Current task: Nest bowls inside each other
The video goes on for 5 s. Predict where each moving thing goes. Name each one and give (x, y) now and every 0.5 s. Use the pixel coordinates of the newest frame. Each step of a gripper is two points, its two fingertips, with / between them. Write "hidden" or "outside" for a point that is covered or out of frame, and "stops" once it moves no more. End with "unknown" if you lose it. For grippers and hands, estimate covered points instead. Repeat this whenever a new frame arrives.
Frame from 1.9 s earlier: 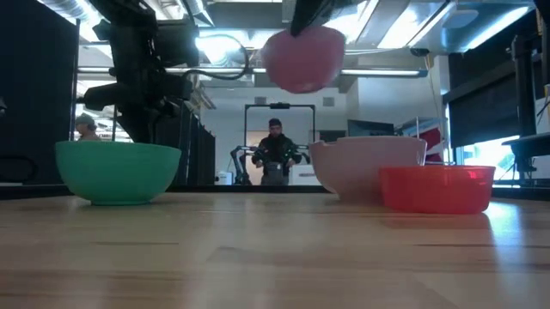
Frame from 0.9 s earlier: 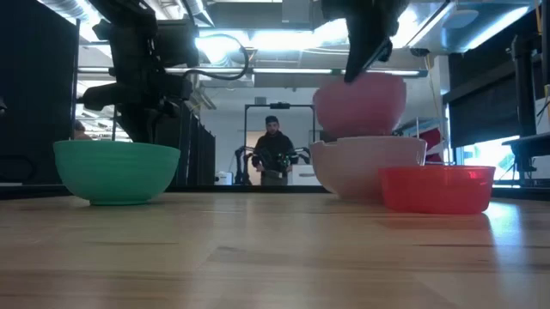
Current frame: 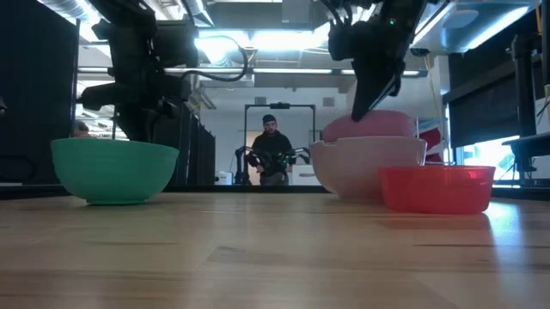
small pink bowl: (369, 142) (367, 150) (364, 152) (364, 153) (364, 163) stops
green bowl: (114, 171) (114, 171) (114, 171) (114, 171) (115, 171) (124, 174) (138, 169) (124, 173) stops
robot's left gripper: (148, 158)/(148, 158) (148, 158)/(148, 158) (148, 158)/(148, 158) (148, 158)/(148, 158) (148, 158)/(148, 158) (155, 151)/(155, 151) (160, 143)/(160, 143) (151, 153)/(151, 153) (156, 154)/(153, 154) (161, 162)/(156, 162) (161, 167)/(159, 167)
robot's right gripper: (355, 120)/(355, 120) (356, 131)/(356, 131) (352, 131)/(352, 131) (350, 130)/(350, 131) (338, 111)/(342, 115) (326, 74)/(331, 80) (331, 76)/(335, 81) stops

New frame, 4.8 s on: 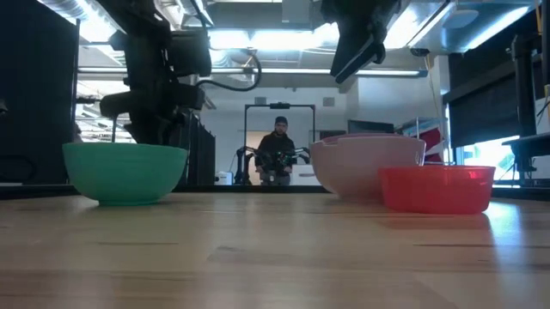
green bowl: (125, 173) (126, 173) (144, 163) (225, 104) (279, 55) (306, 73) (331, 90) (352, 105) (357, 116) (358, 124) (364, 130)
robot's left gripper: (164, 166)/(160, 166) (158, 169)/(158, 169) (169, 159)/(169, 159) (219, 104)/(219, 104) (256, 78)/(256, 78) (282, 103)/(282, 103) (295, 112)/(295, 112) (313, 126)/(313, 126) (321, 133)/(321, 133) (319, 143)/(319, 143) (325, 142)/(326, 142)
robot's right gripper: (334, 77)/(338, 82) (334, 77)/(338, 82) (348, 75)/(352, 78) (391, 69)/(394, 67) (439, 89)/(444, 85) (466, 87)/(472, 83) (467, 87)/(473, 83) (468, 88)/(474, 85) (465, 88)/(471, 85) stops

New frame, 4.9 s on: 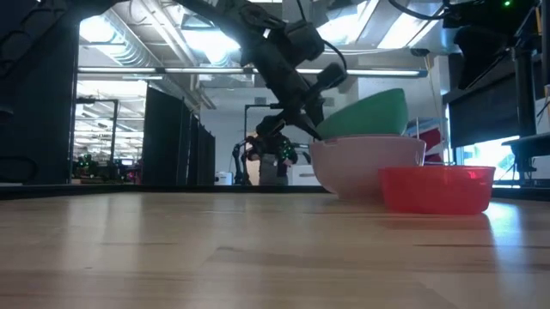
green bowl: (363, 124) (366, 148) (364, 155) stops
robot's left gripper: (326, 142)/(326, 142) (323, 143)/(328, 139) (323, 128)/(336, 118) (300, 119)/(313, 109) (274, 89)/(284, 81) (261, 66)/(267, 60) (251, 66)/(253, 62) stops
robot's right gripper: (462, 88)/(468, 85) (464, 89)/(469, 87) (458, 93)/(463, 93) (454, 127)/(458, 131) (456, 141)/(459, 148) (452, 145)/(453, 148) (450, 147)/(450, 147) (431, 149)/(441, 151) (437, 150)/(450, 153) (451, 157)/(463, 161) (455, 163)/(466, 166)

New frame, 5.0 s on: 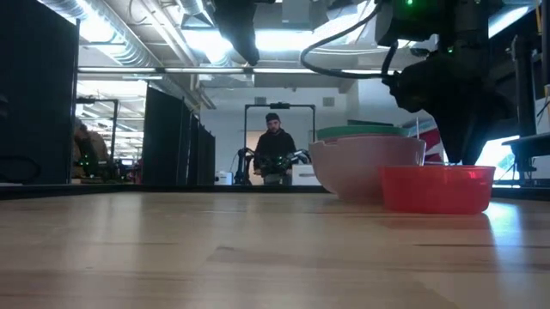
red bowl: (437, 189) (437, 189) (437, 189) (449, 190) (446, 175) (403, 93) (376, 68) (369, 106) (371, 132) (366, 139) hidden
robot's left gripper: (254, 66)/(255, 62) (254, 66)/(255, 62) (254, 66)/(255, 62) (254, 66)/(256, 62) (253, 66)/(255, 62) (247, 71)/(249, 67) (243, 74)/(245, 72) (240, 75)/(242, 72) (242, 75)/(244, 72) stops
robot's right gripper: (455, 163)/(466, 166) (459, 172)/(471, 175) (465, 181)/(476, 184) (465, 181)/(467, 182) (466, 178)/(466, 178) (414, 89)/(414, 89) (378, 64)/(378, 64) (382, 104)/(382, 104) (391, 128)/(391, 128) (384, 131)/(384, 131) (377, 129)/(382, 131)

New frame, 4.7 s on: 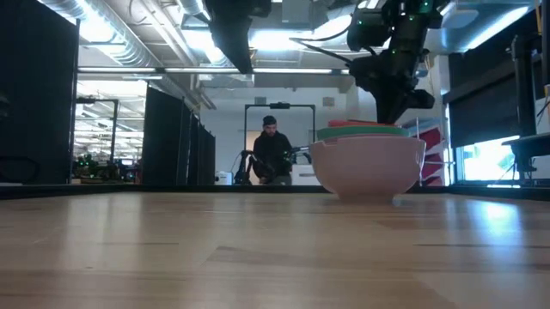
robot's left gripper: (244, 74)/(247, 71) (244, 74)/(246, 71) (245, 74)/(247, 71) (245, 71)/(247, 68) (253, 60)/(255, 54) (251, 26)/(251, 12) (232, 7)/outside outside outside outside outside
robot's right gripper: (382, 131)/(382, 131) (376, 123)/(381, 126) (371, 88)/(377, 93) outside/(442, 9) outside outside outside outside outside outside outside

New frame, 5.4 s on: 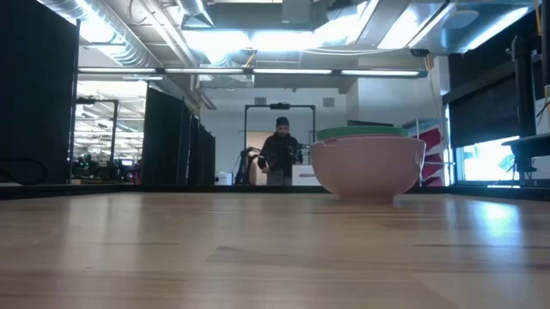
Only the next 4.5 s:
teal cup: hidden hidden hidden hidden hidden (452, 24) (331, 33) (239, 46) (262, 73) (284, 100)
robot's right gripper: outside outside outside outside outside outside (313, 37)/(313, 37) (262, 65)/(262, 65) (281, 87)/(281, 87) (308, 99)/(308, 99)

